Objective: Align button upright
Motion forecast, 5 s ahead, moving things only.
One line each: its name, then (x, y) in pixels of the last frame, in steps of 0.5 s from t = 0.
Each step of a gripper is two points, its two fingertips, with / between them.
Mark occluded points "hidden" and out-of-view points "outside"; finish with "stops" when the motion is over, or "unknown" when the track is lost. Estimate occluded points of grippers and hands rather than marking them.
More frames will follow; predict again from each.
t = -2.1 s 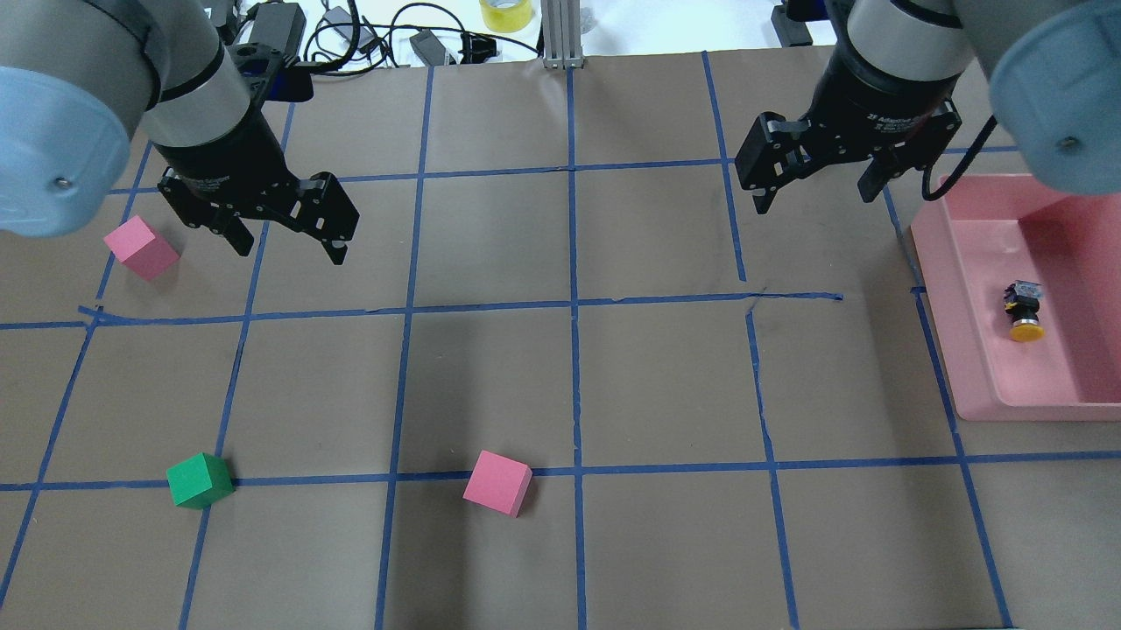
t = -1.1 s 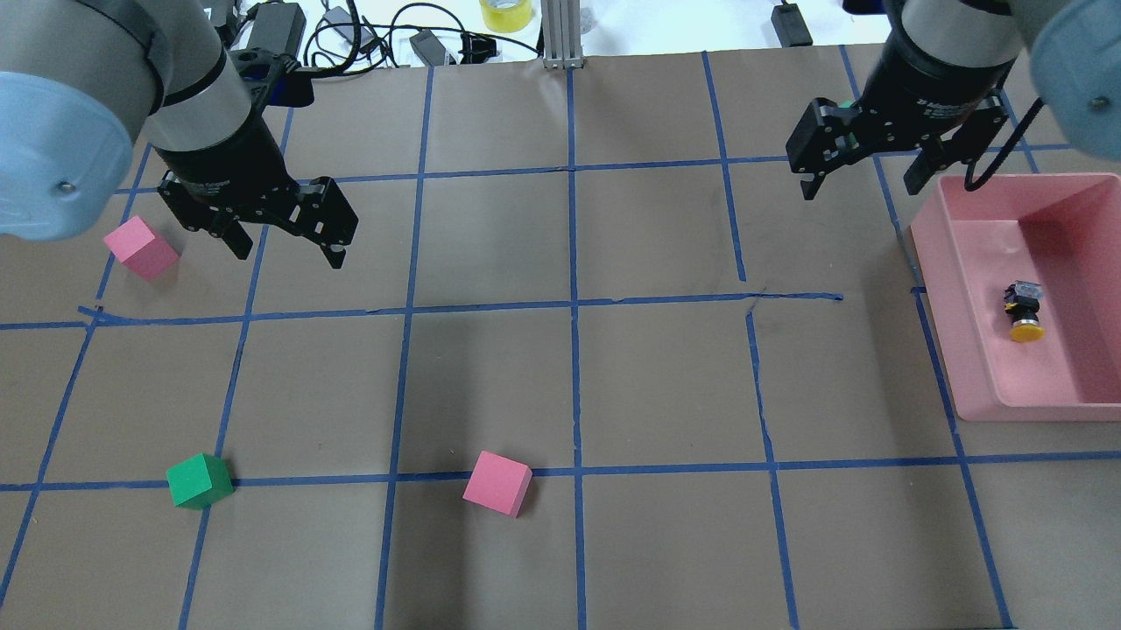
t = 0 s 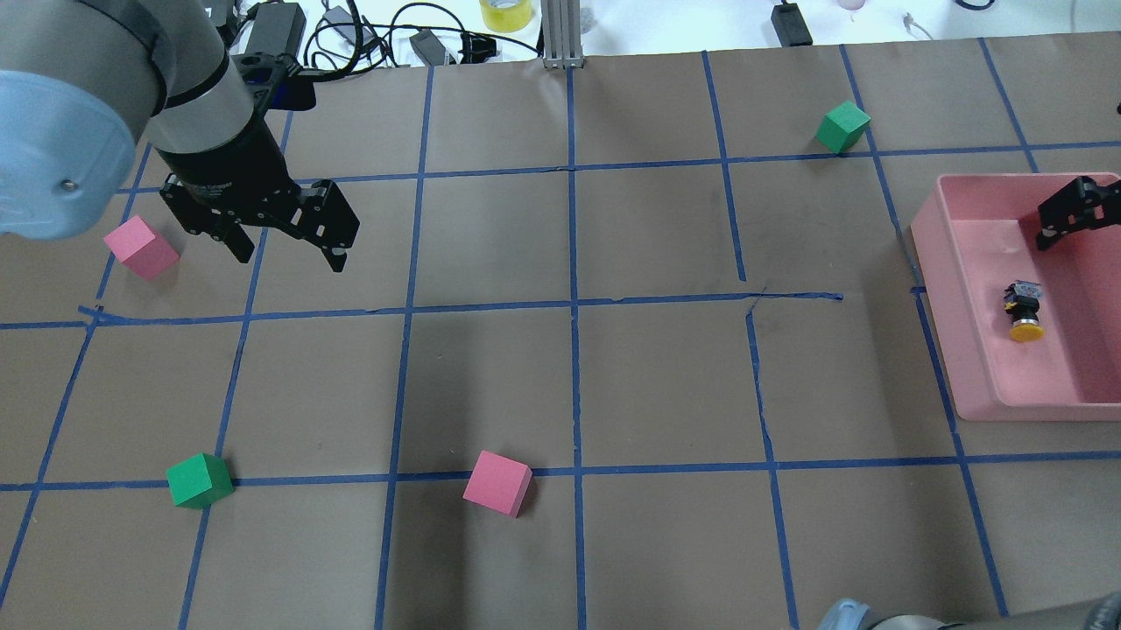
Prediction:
robot's right gripper: (1040, 246)/(1119, 256) (1013, 276)/(1087, 286) (1012, 287)/(1086, 298) (1016, 287)/(1088, 299) (1000, 280)/(1069, 292) (994, 278)/(1060, 290) (994, 281)/(1060, 292) (989, 287)/(1054, 298) (987, 292)/(1051, 300) (988, 297)/(1052, 303) (996, 303)/(1046, 306)

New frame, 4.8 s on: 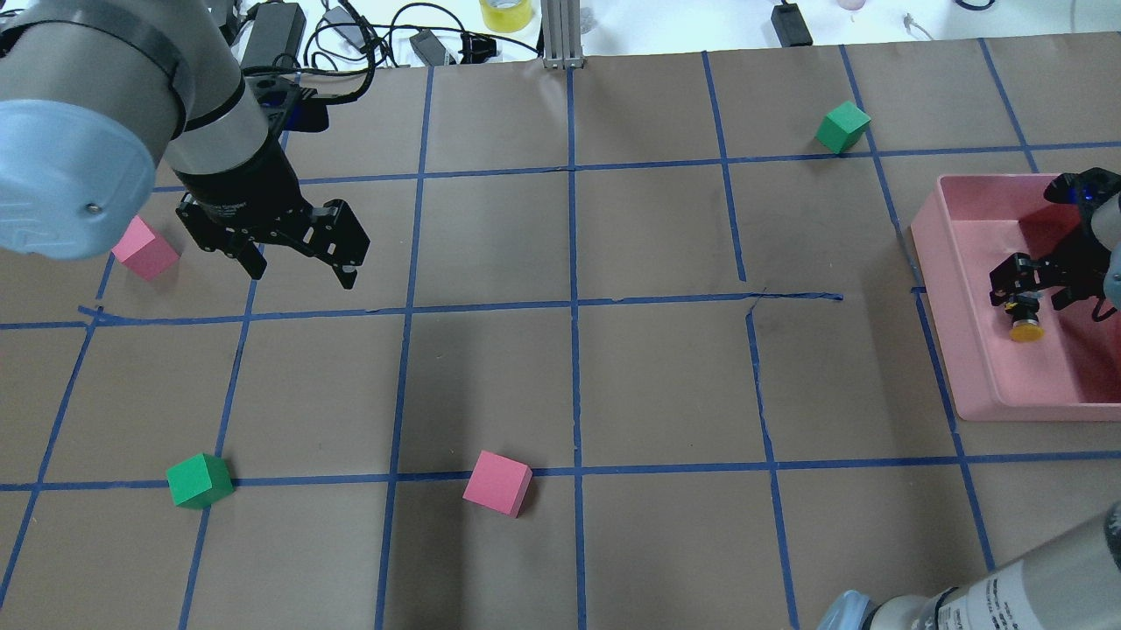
yellow-capped black push button: (1025, 310) (1031, 315) (1046, 306) (1065, 256) (941, 206) (798, 215) (679, 256) (576, 292) (574, 299) stops
robot's right gripper: (991, 301)/(1053, 305) (1008, 306)/(1037, 308) (1018, 297)/(1048, 298) (1046, 242)/(1078, 242) (929, 177)/(963, 175) (707, 201)/(738, 198) (581, 257)/(609, 255) (556, 284)/(584, 282) (555, 291)/(582, 289) stops

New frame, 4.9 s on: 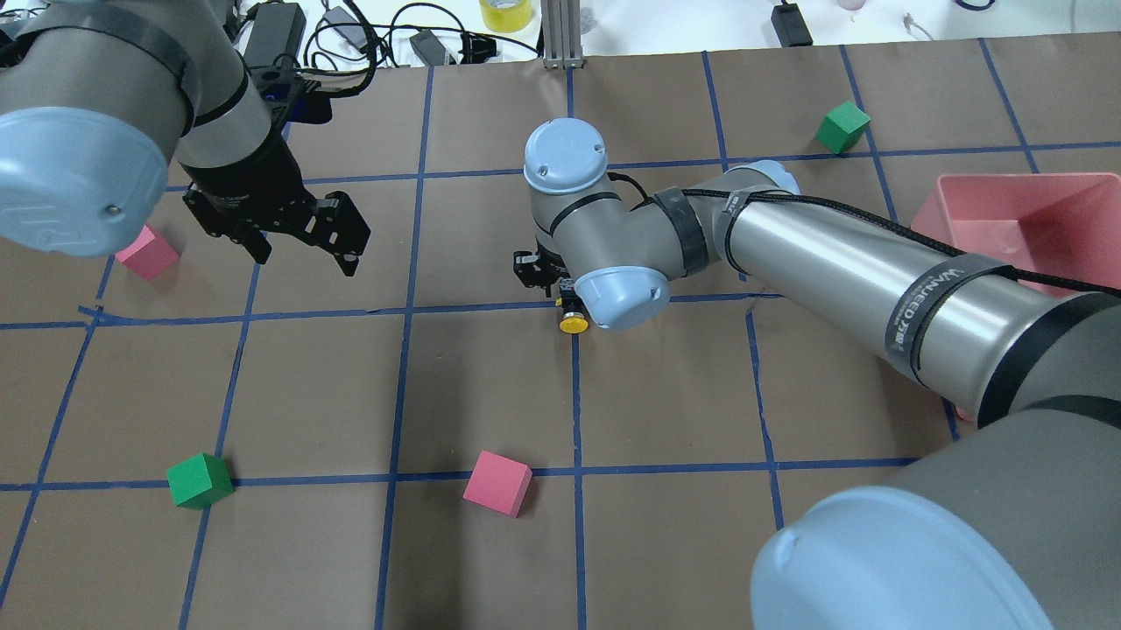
robot's left gripper: (269, 259)/(350, 269) (273, 264)/(354, 275) (269, 267)/(350, 277) (289, 284)/(367, 287) (350, 288)/(418, 287) (404, 284)/(470, 278) (463, 309)/(529, 298) (503, 311)/(566, 300) (526, 316)/(587, 308) (532, 320)/(591, 312) (543, 317)/(588, 311)
robot's right gripper: (552, 293)/(585, 292) (543, 253)/(608, 250) (657, 210)/(735, 200) (719, 196)/(812, 181) (723, 190)/(818, 175) stops

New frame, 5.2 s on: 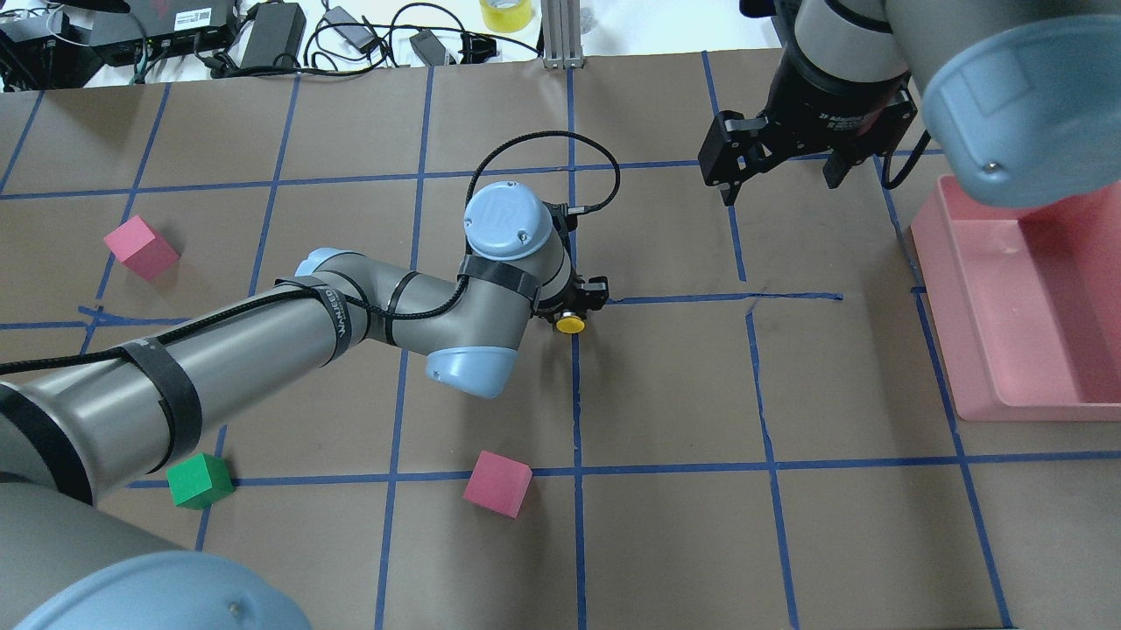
yellow-capped black push button: (569, 306) (567, 306) (571, 296) (573, 286) (568, 288) (563, 293) (567, 306) (569, 311) (570, 315) (571, 322) (569, 333)
robot's left gripper: (549, 316)/(583, 311) (557, 316)/(578, 313) (564, 302)/(584, 292) (579, 289)/(591, 270) (571, 299)/(577, 278) (566, 302)/(569, 281) (571, 316)/(574, 296) (575, 320)/(577, 301) (575, 325)/(578, 306) (568, 336)/(574, 295) (561, 338)/(569, 284)

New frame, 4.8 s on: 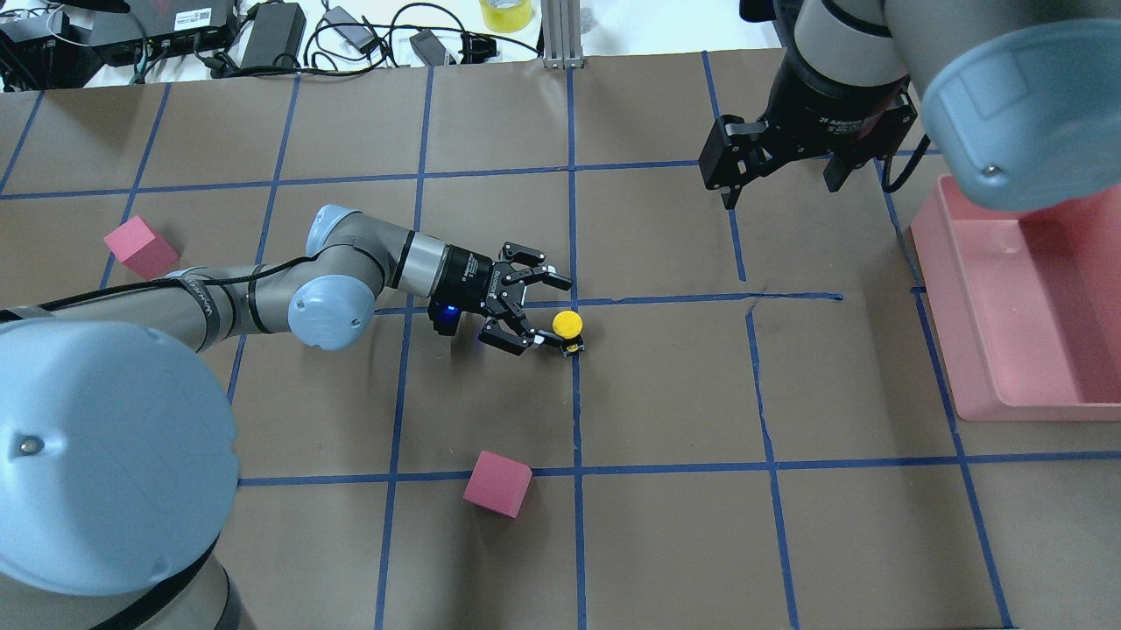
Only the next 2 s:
robot's left gripper: (562, 339)/(570, 284) (554, 343)/(563, 289) (499, 320)/(511, 267) (393, 253)/(428, 198) (262, 179)/(336, 152)

